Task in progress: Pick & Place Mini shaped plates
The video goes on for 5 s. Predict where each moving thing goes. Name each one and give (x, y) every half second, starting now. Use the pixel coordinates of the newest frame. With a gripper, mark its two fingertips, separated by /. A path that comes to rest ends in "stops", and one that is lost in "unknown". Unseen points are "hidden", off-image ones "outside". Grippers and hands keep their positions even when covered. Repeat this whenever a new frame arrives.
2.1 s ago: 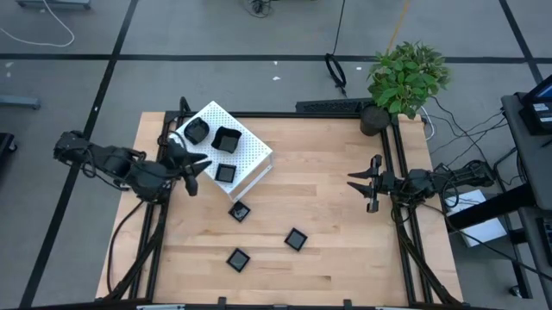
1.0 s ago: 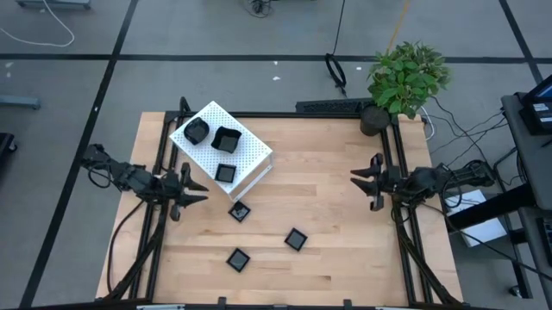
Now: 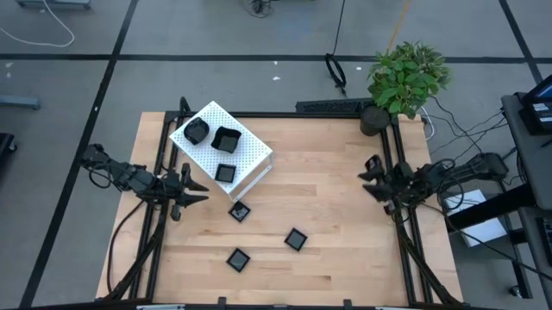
small black square plate: (296, 239) (296, 239) (296, 239) (296, 239) (296, 239) (297, 238) (292, 233) (265, 212) (246, 177) (231, 173) (226, 175)
robot's right gripper: (360, 183)/(357, 175) (309, 217)/(312, 202) (295, 234)/(299, 223) (291, 233)/(295, 225) (296, 237)/(299, 230) (299, 233)/(301, 228) (297, 232)/(297, 231) (272, 224)/(272, 224) (250, 163)/(250, 163) (233, 166)/(233, 166) (228, 167)/(228, 167)

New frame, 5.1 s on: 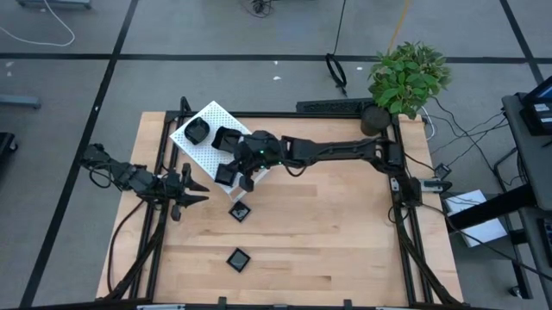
small black square plate: (226, 175) (226, 170) (225, 168) (225, 168) (225, 167) (225, 167) (224, 163) stops
small black square plate: (225, 173) (226, 171) (226, 170) (226, 170) (225, 169) (225, 168) (224, 164) stops
robot's right gripper: (227, 167)/(227, 167) (227, 163)/(228, 159) (224, 176)/(225, 168) (233, 192)/(233, 185) (233, 183)/(234, 177) (232, 185)/(232, 178) (229, 181)/(230, 174) (230, 183)/(231, 176) (239, 221)/(237, 210) (247, 220)/(244, 210) (252, 219)/(251, 213)

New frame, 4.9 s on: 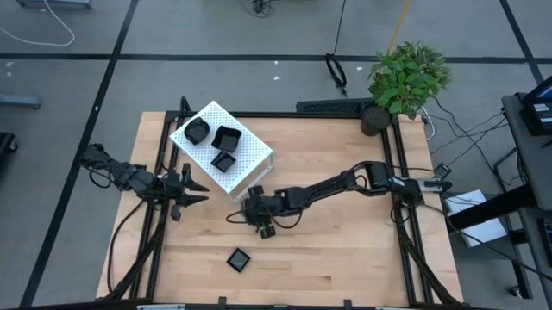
small black square plate: (250, 208) (241, 208) (248, 206) (256, 202) (258, 202) (259, 203) (261, 193) (264, 184) (267, 174) (269, 161) (267, 167)
robot's left gripper: (209, 191)/(208, 198) (209, 191)/(208, 198) (209, 191)/(208, 198) (209, 191)/(208, 198) (209, 191)/(208, 198) (209, 191)/(208, 198) (209, 191)/(208, 198) (209, 191)/(208, 198) (206, 183)/(204, 189) (214, 176)/(212, 184) (256, 165)/(261, 177)
robot's right gripper: (251, 219)/(249, 212) (242, 217)/(242, 214) (238, 199)/(237, 195) (254, 199)/(259, 191) (262, 199)/(269, 192) (261, 204)/(265, 199) (261, 201)/(261, 201) (258, 196)/(258, 196) (268, 166)/(268, 166) (274, 156)/(274, 156) (272, 162)/(272, 162)

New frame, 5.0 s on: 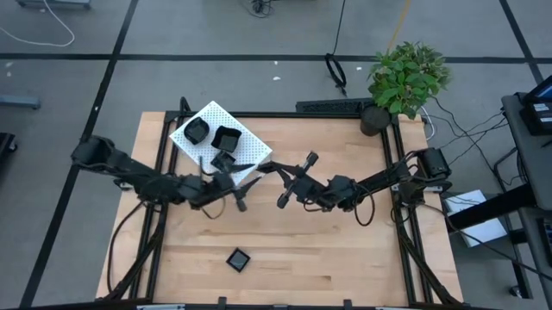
small black square plate: (267, 167) (268, 166) (267, 164) (230, 143) (232, 181) (236, 195) (224, 167) (220, 156) (222, 158) (224, 162) (225, 164)
robot's left gripper: (256, 165)/(261, 177) (263, 164)/(267, 171) (262, 163)/(262, 164) (225, 149)/(225, 149) (228, 183)/(228, 183) (210, 167)/(210, 167) (209, 154)/(209, 154) (212, 148)/(212, 148) (215, 153)/(215, 153) (216, 157)/(216, 157) (218, 160)/(218, 160)
robot's right gripper: (272, 162)/(272, 162) (274, 162)/(274, 162) (272, 165)/(273, 164) (276, 172)/(287, 161) (278, 168)/(288, 158) stops

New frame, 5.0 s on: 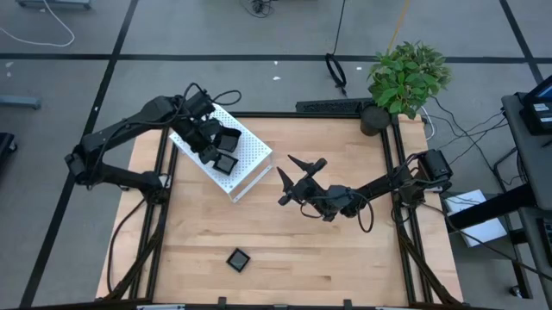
robot's left gripper: (218, 160)/(218, 160) (217, 157)/(218, 158) (220, 156)/(223, 160) (205, 159)/(208, 164) (201, 158)/(203, 160) (215, 164)/(217, 166) (222, 164)/(224, 166) (223, 169)/(224, 171) (225, 228)/(226, 234) (230, 255)/(234, 265) (232, 251)/(235, 258)

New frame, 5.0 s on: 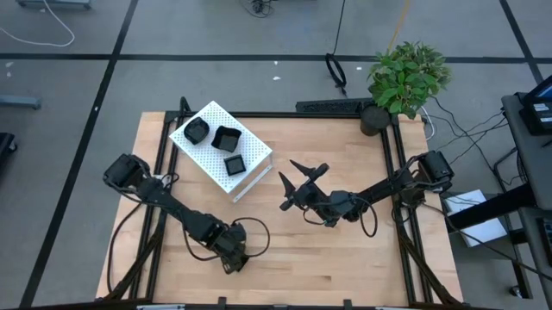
small black square plate: (238, 260) (239, 263) (239, 264) (238, 264) (237, 266) (234, 248) (228, 183) (233, 163) stops
robot's left gripper: (232, 251)/(235, 258) (233, 250)/(233, 251) (232, 253)/(236, 260) (230, 257)/(233, 264) (233, 261)/(233, 261) (229, 244)/(229, 244) (219, 174)/(219, 174) (229, 157)/(229, 157) (230, 153)/(231, 154) (228, 145)/(231, 153) (214, 128)/(218, 137)

